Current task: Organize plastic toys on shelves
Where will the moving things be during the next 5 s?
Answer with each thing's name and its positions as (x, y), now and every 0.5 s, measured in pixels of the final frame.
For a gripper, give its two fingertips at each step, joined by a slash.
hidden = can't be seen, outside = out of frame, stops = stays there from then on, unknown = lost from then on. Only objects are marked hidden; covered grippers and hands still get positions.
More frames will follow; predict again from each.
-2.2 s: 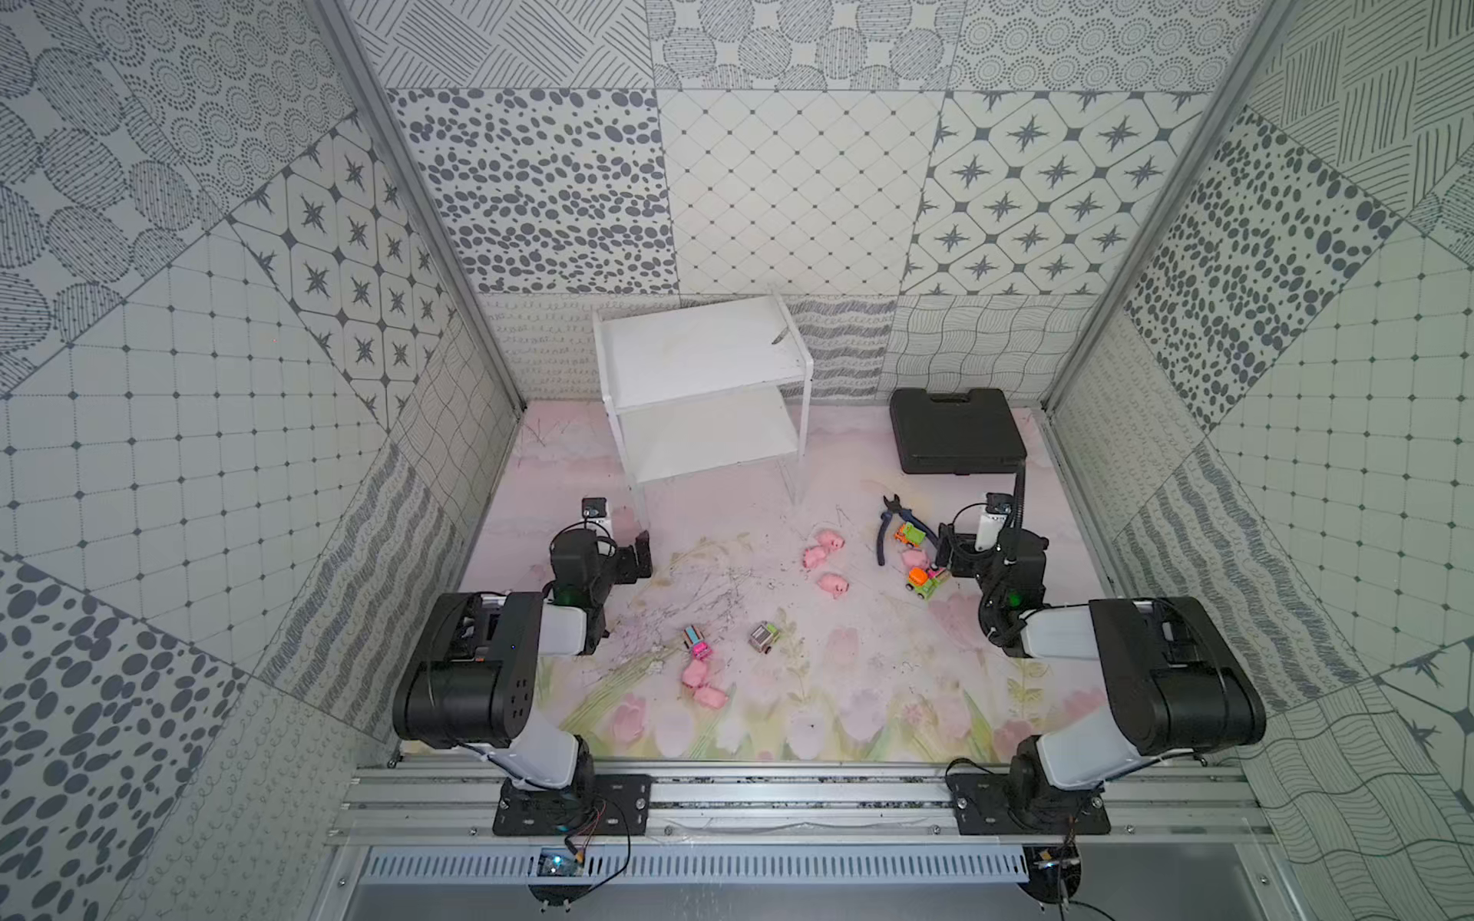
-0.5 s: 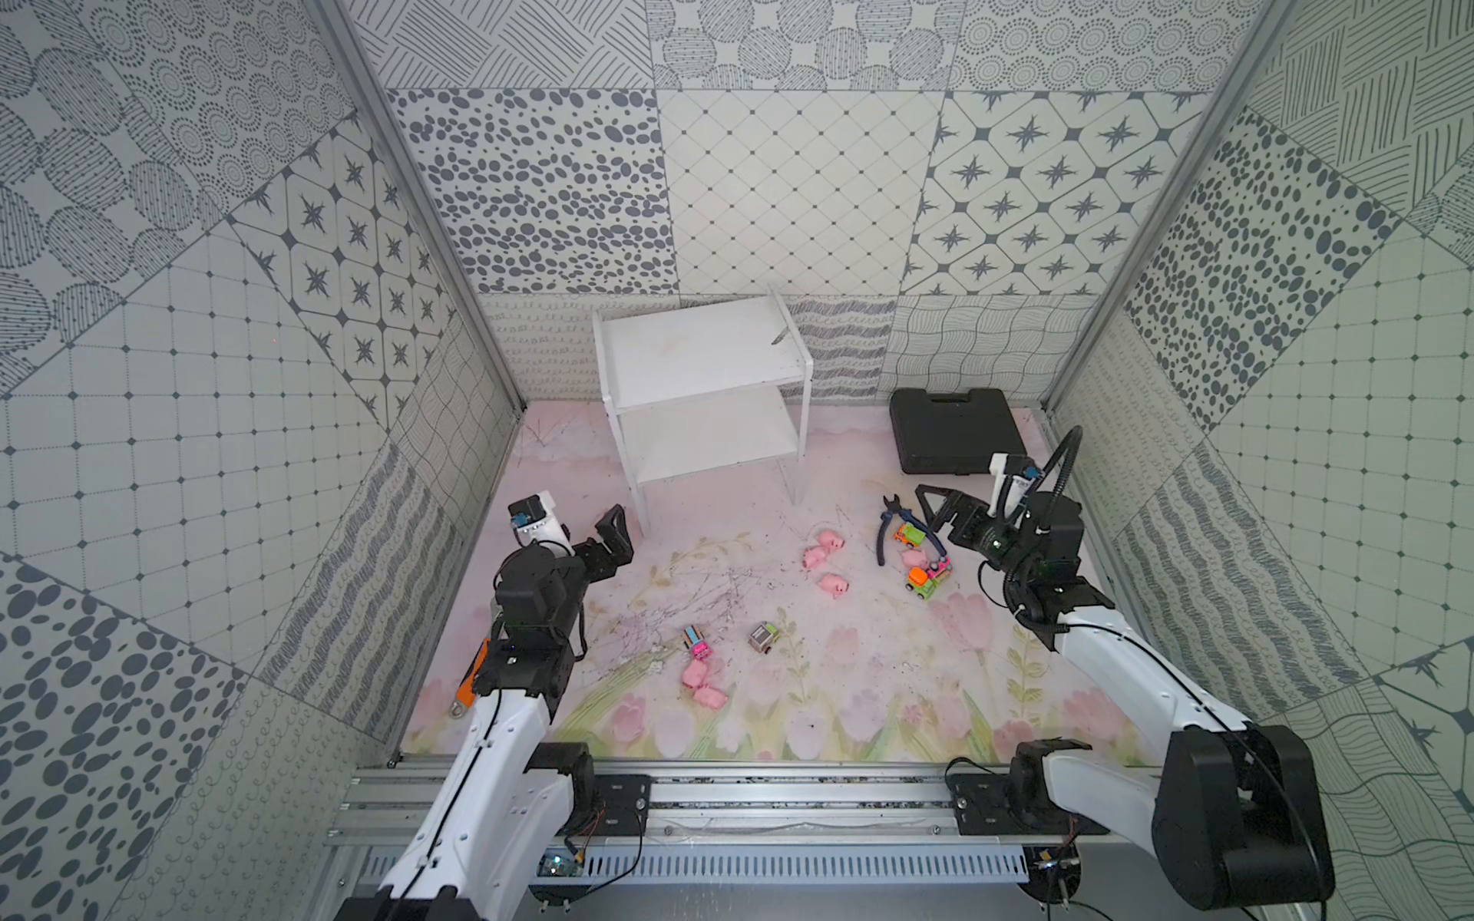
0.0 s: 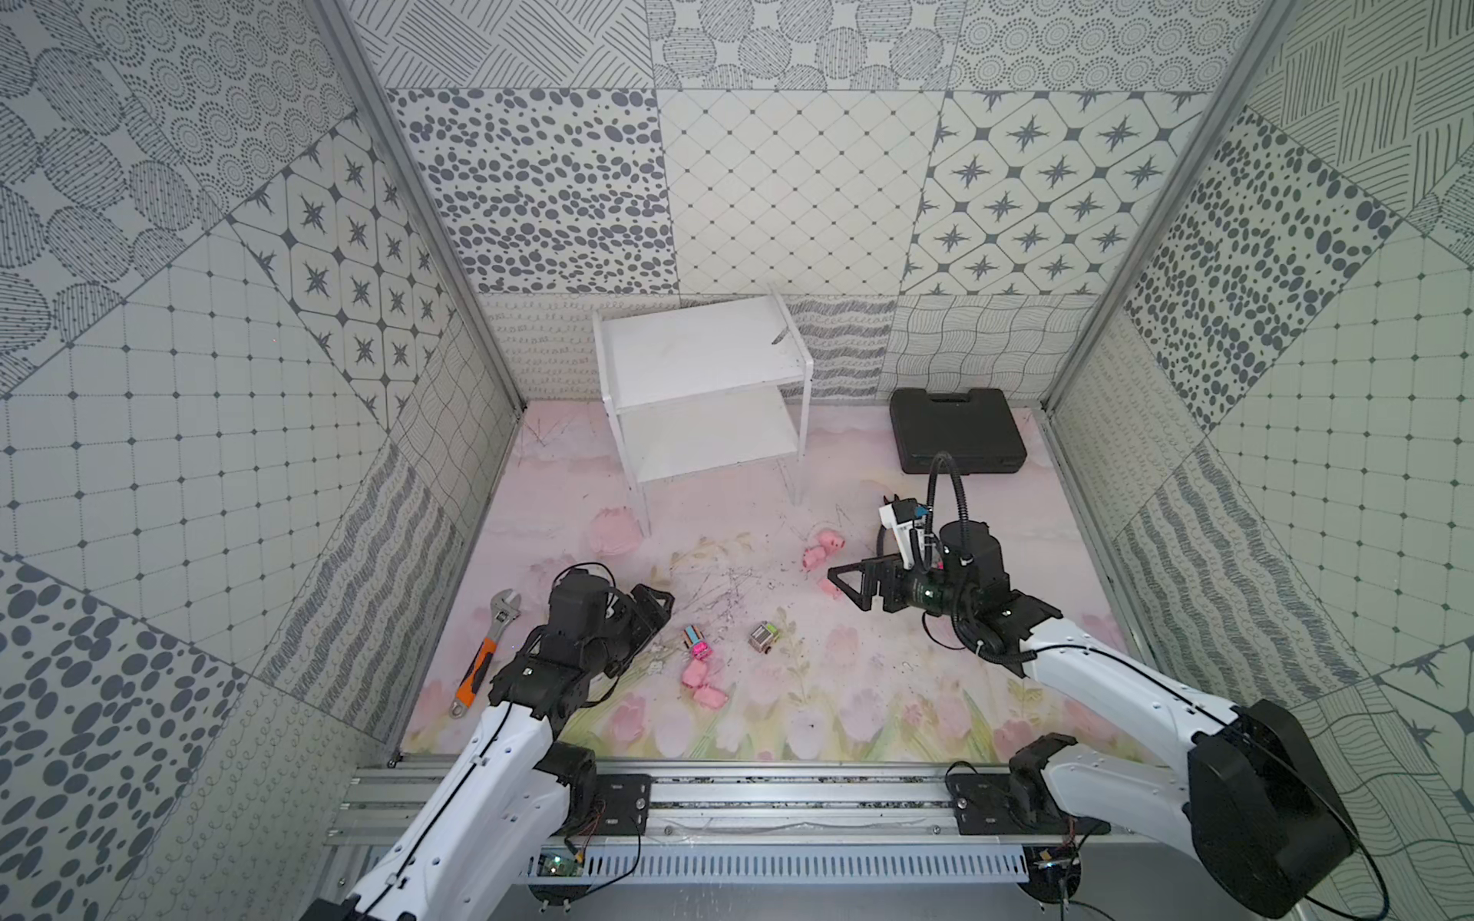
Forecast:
pink and teal toy truck: (696, 642) (696, 642) (699, 644) (754, 640) (815, 637) (834, 645) (834, 645) (834, 645) (834, 645) (832, 646) (830, 629)
robot's left gripper: (641, 632)/(670, 598) (674, 655)/(707, 628) (688, 642)/(708, 629) (716, 621)/(734, 616) (835, 621)/(849, 633) (843, 634)/(859, 661) (797, 612)/(823, 642) (676, 590)/(733, 597) (637, 589)/(692, 579) stops
robot's right gripper: (830, 574)/(862, 566) (813, 589)/(845, 578) (815, 590)/(847, 576) (831, 572)/(866, 560) (937, 525)/(982, 544) (954, 534)/(1002, 558) (880, 562)/(922, 553) (843, 665)/(842, 606) (843, 664)/(838, 623) (841, 663)/(838, 638) (838, 650)/(837, 632)

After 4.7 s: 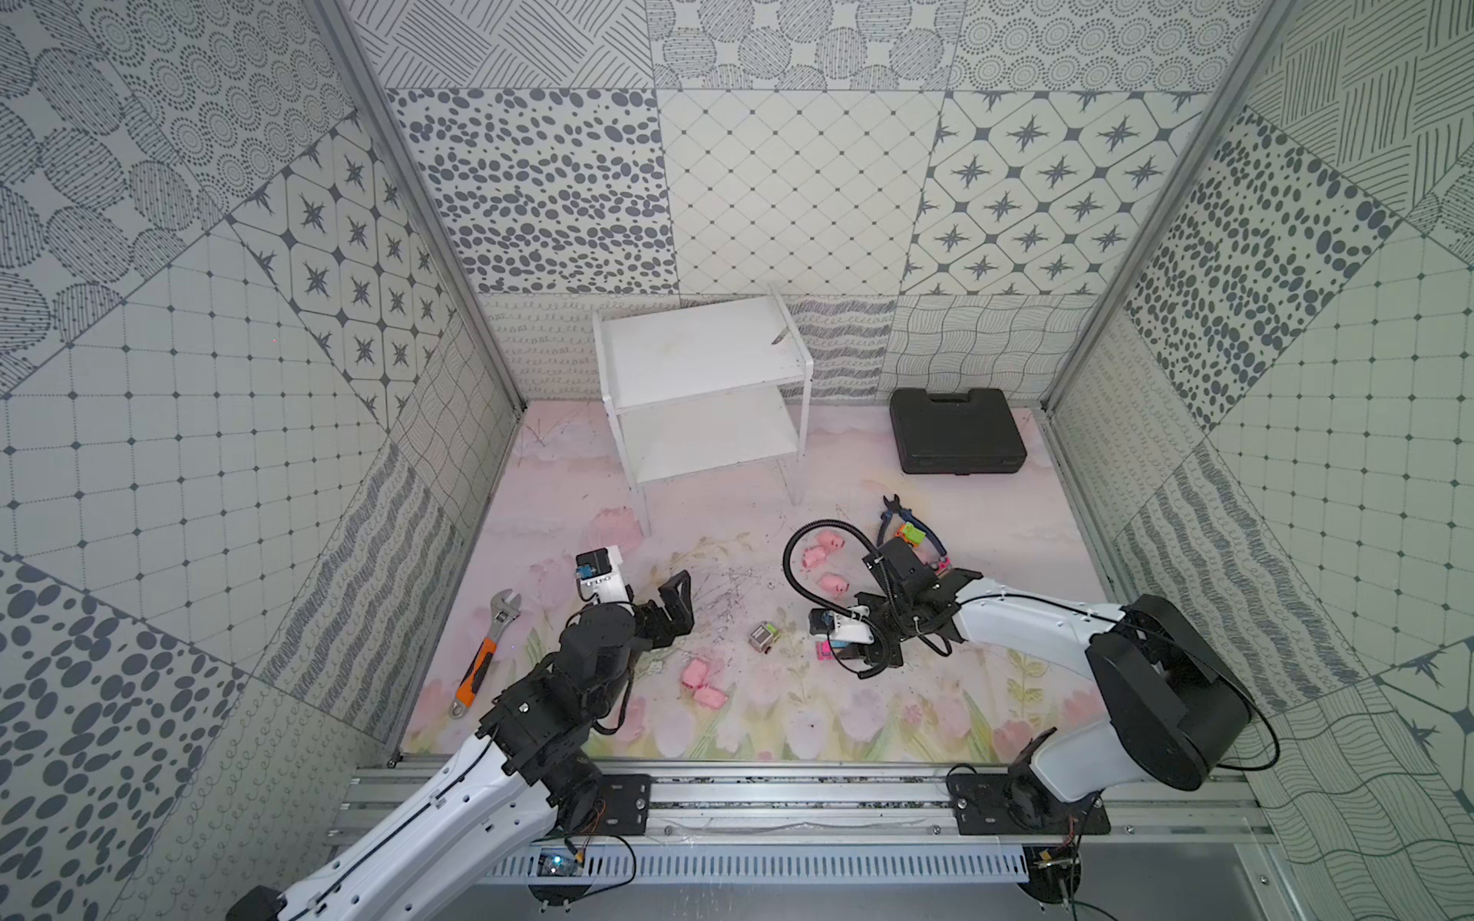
pink and teal toy truck: (831, 647) (829, 617) (820, 454) (850, 500) (859, 486) (859, 486) (858, 486) (857, 485) (860, 487) (864, 506) (838, 551)
robot's left gripper: (632, 588)/(687, 576) (634, 583)/(688, 571) (643, 576)/(698, 564) (645, 577)/(699, 567) (664, 577)/(717, 566) (671, 572)/(722, 560) (668, 569)/(719, 556) (670, 565)/(721, 552) (673, 561)/(722, 548) (697, 559)/(744, 549) (729, 552)/(767, 542)
robot's right gripper: (840, 659)/(838, 640) (838, 628)/(840, 610) (815, 449)/(829, 434) (795, 431)/(809, 420) (884, 476)/(908, 479) (851, 497)/(879, 512) (848, 475)/(876, 488) (853, 484)/(876, 492) (854, 484)/(870, 487) (866, 486)/(882, 487) (828, 565)/(841, 554)

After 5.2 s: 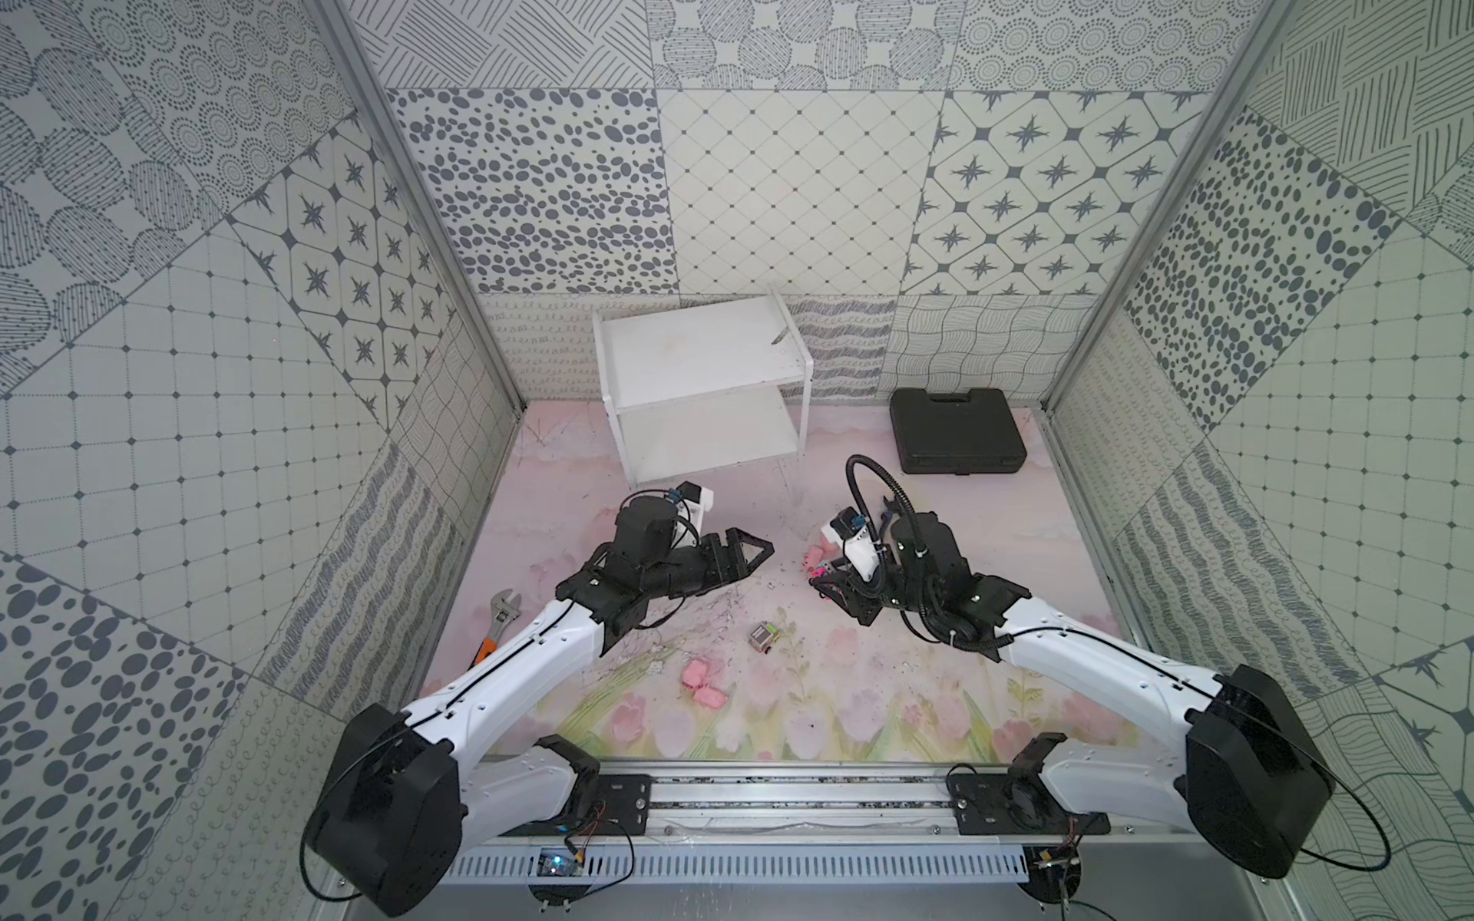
pink and teal toy truck: (820, 576) (795, 606) (792, 612) (792, 617) (795, 615) (783, 560) hidden hidden hidden hidden hidden
robot's left gripper: (740, 563)/(772, 550) (762, 604)/(785, 585) (785, 624)/(801, 609) (793, 625)/(803, 616) (793, 617)/(802, 609) (766, 561)/(776, 555) (710, 404)/(729, 400) (651, 353)/(673, 352) (627, 375)/(649, 376) (622, 378)/(646, 380) (615, 371)/(649, 373)
robot's right gripper: (814, 584)/(826, 570) (789, 616)/(796, 596) (788, 627)/(792, 605) (790, 631)/(793, 608) (786, 637)/(793, 597) (835, 568)/(869, 531) (881, 530)/(918, 524) stops

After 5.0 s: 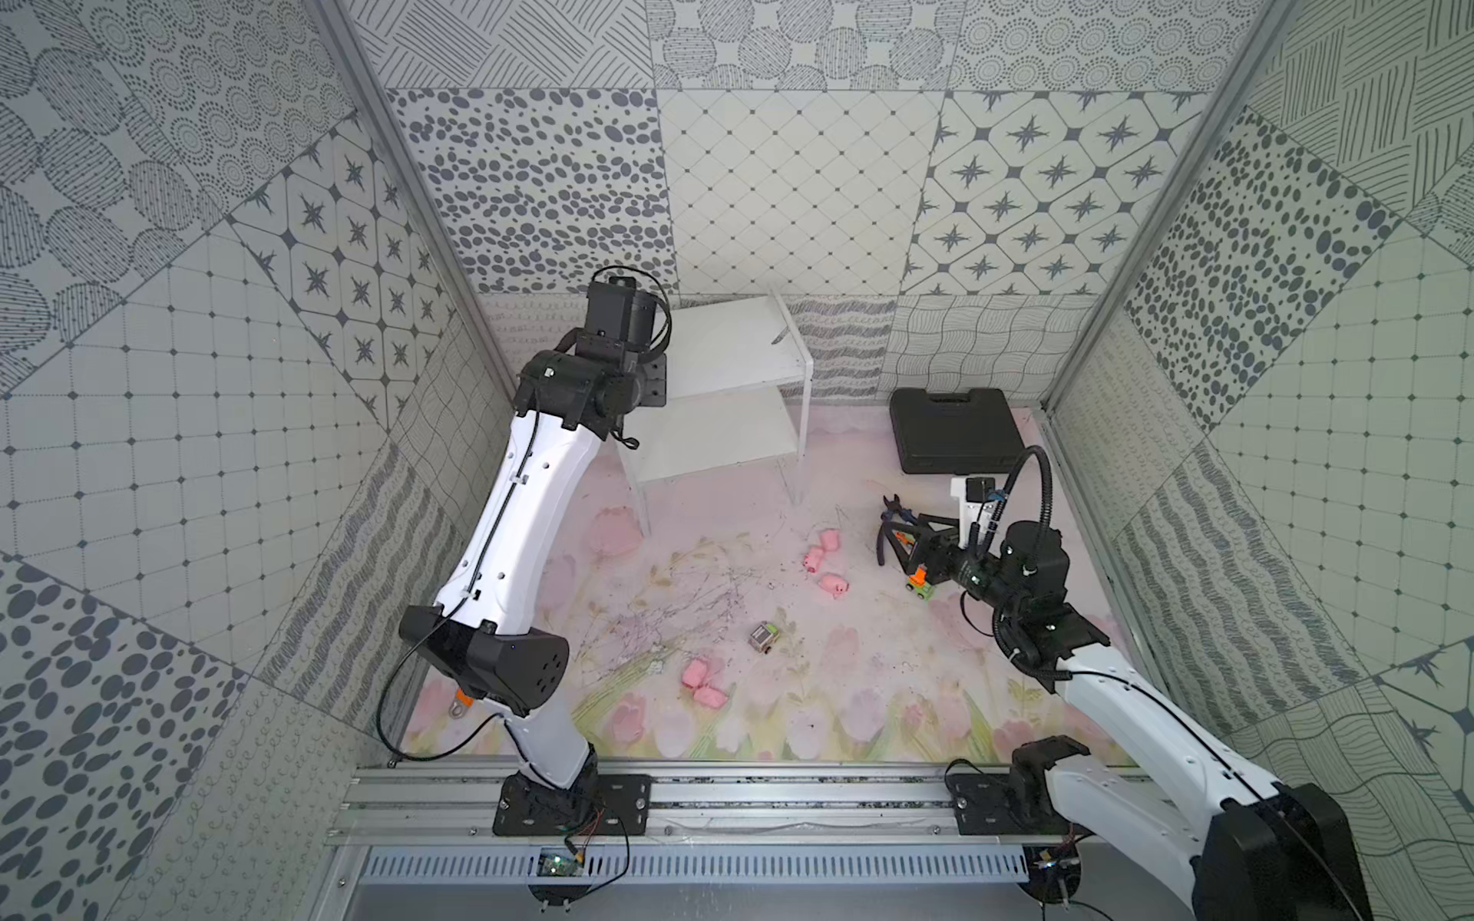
green and pink toy truck: (765, 635) (765, 635) (765, 635) (765, 635) (765, 635) (765, 635) (765, 635) (767, 630) (772, 576) (762, 440) hidden
robot's left gripper: (615, 371)/(649, 373) (622, 389)/(663, 382) (690, 573)/(714, 556) (700, 612)/(720, 590) (709, 605)/(738, 590) (744, 639)/(779, 654) (748, 636)/(773, 651) (757, 636)/(770, 644) (768, 591)/(782, 599) (736, 414)/(755, 415) (665, 388)/(685, 385)
robot's right gripper: (886, 525)/(919, 519) (878, 527)/(906, 523) (865, 547)/(895, 547) (781, 670)/(797, 626) (791, 633)/(798, 581) (808, 625)/(827, 579) (822, 598)/(847, 560) (827, 599)/(852, 563) (853, 556)/(885, 537) (871, 531)/(901, 523) (876, 525)/(904, 516)

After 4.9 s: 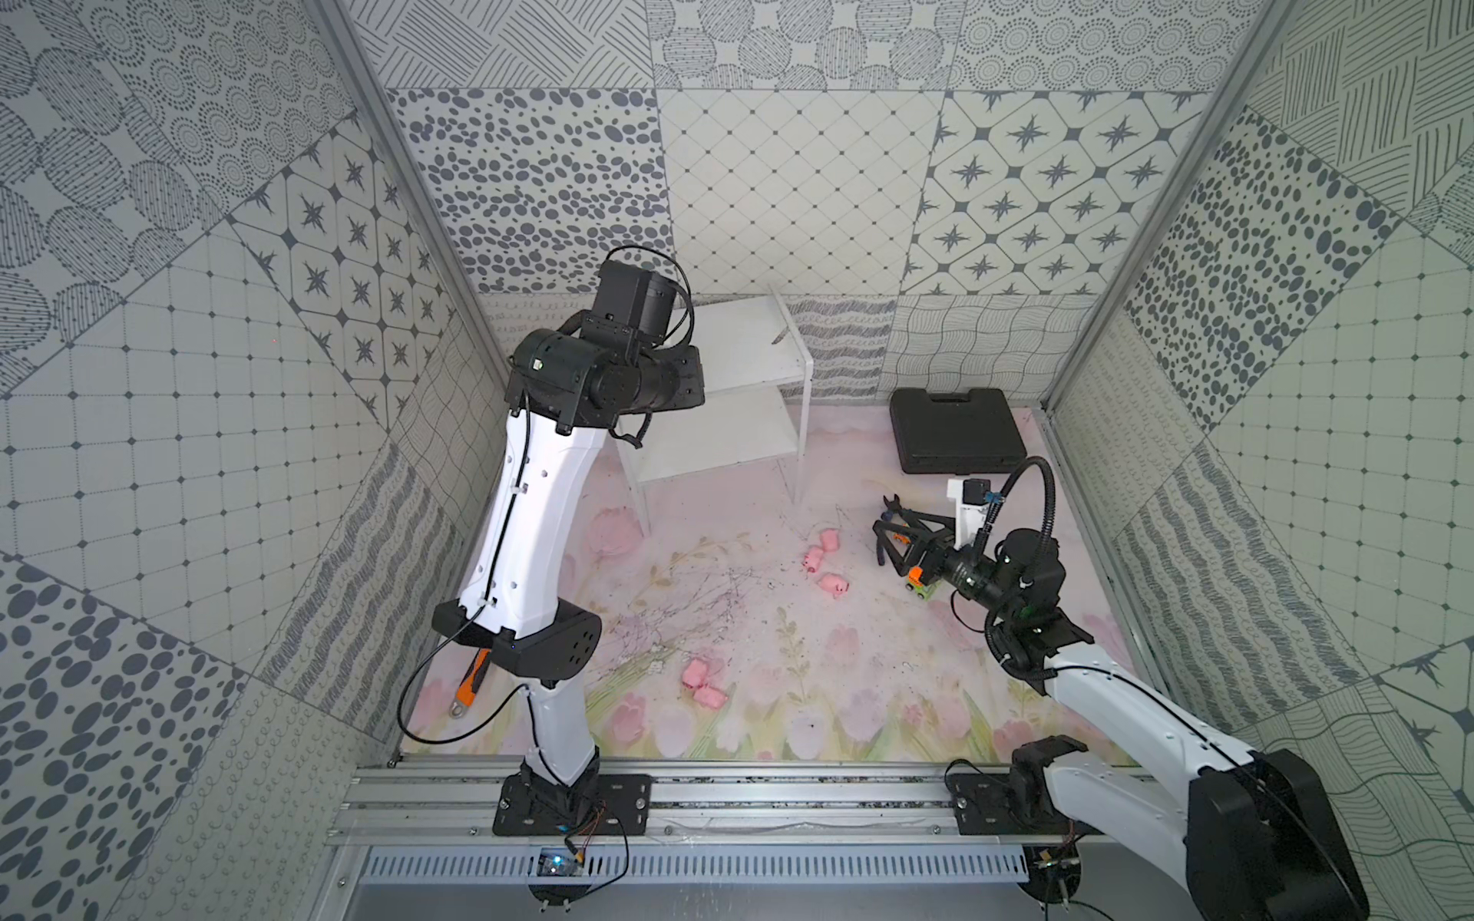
robot's left gripper: (675, 384)/(696, 382) (654, 391)/(674, 390) (654, 383)/(674, 383) (655, 378)/(674, 378) (651, 378)/(678, 377) (637, 370)/(675, 366) (642, 487)/(690, 476) (699, 592)/(727, 570) (719, 579)/(743, 557) stops
robot's right gripper: (877, 524)/(906, 516) (874, 527)/(902, 517) (874, 528)/(902, 519) (874, 528)/(901, 519) (873, 530)/(901, 520) (872, 532)/(899, 522) (880, 521)/(908, 516) (885, 569)/(929, 563) (902, 590)/(924, 570) stops

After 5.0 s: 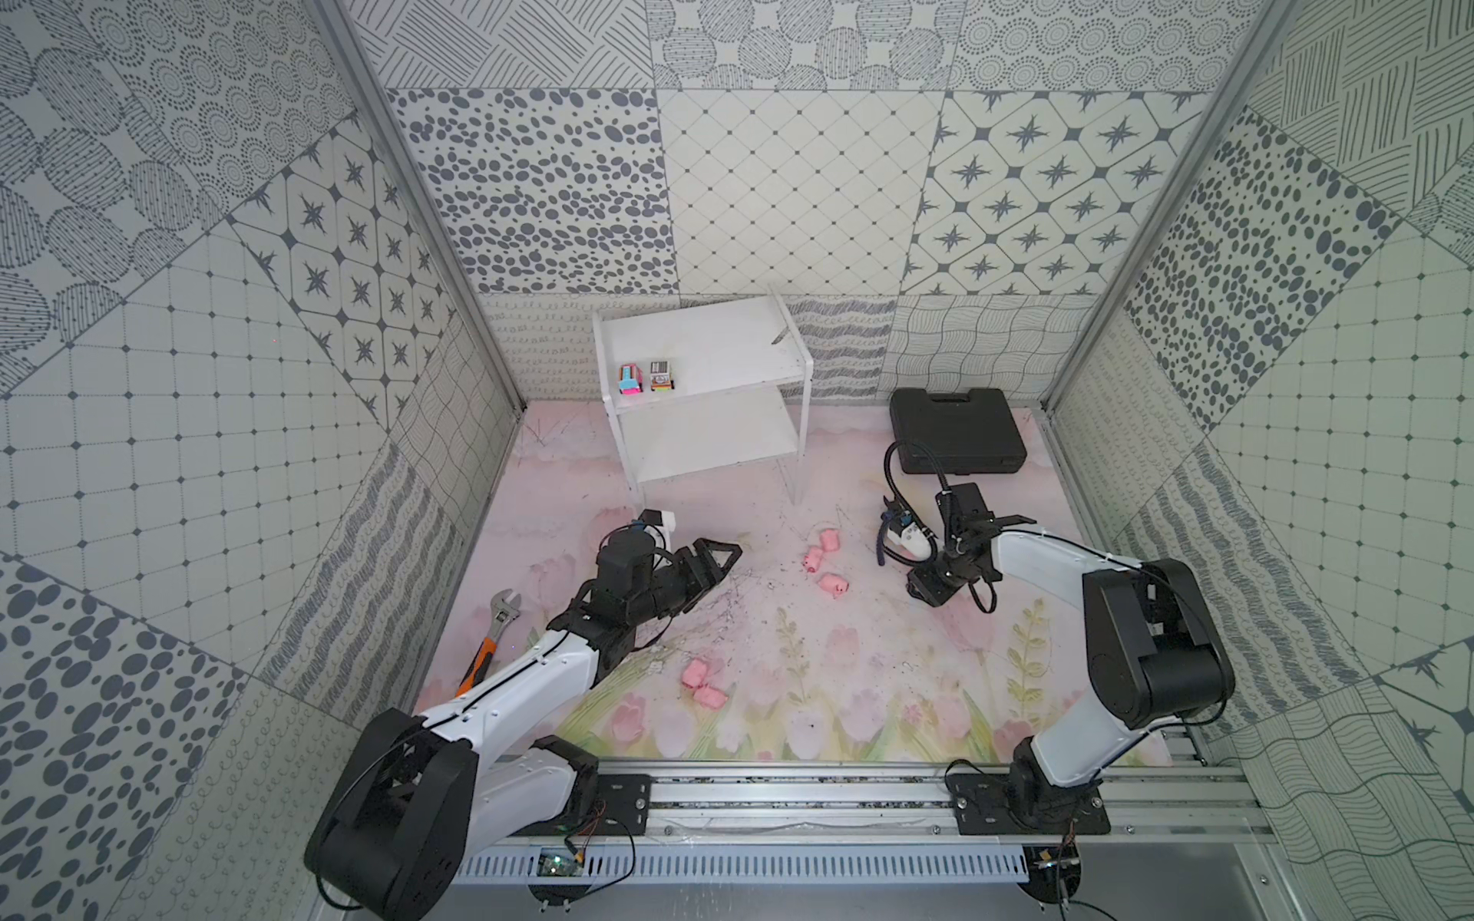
orange and green toy truck: hidden hidden (889, 562) (856, 603) (844, 615) (841, 613) (839, 611) (835, 608) (833, 606) (827, 594) (813, 573)
robot's left gripper: (717, 573)/(740, 551) (718, 573)/(741, 551) (747, 558)/(772, 550) (810, 568)/(830, 612) (831, 609)/(838, 645) (831, 612)/(836, 644) (824, 604)/(829, 632) (821, 599)/(827, 625) (825, 607)/(828, 622) (817, 594)/(821, 610) (791, 529)/(800, 544)
robot's right gripper: (911, 594)/(926, 580) (915, 595)/(927, 584) (894, 576)/(903, 561) (845, 637)/(845, 615) (839, 635)/(838, 613) (838, 639)/(837, 616) (833, 634)/(832, 611) (831, 631)/(829, 608) (829, 632)/(828, 607) (830, 637)/(830, 590) (868, 556)/(897, 524)

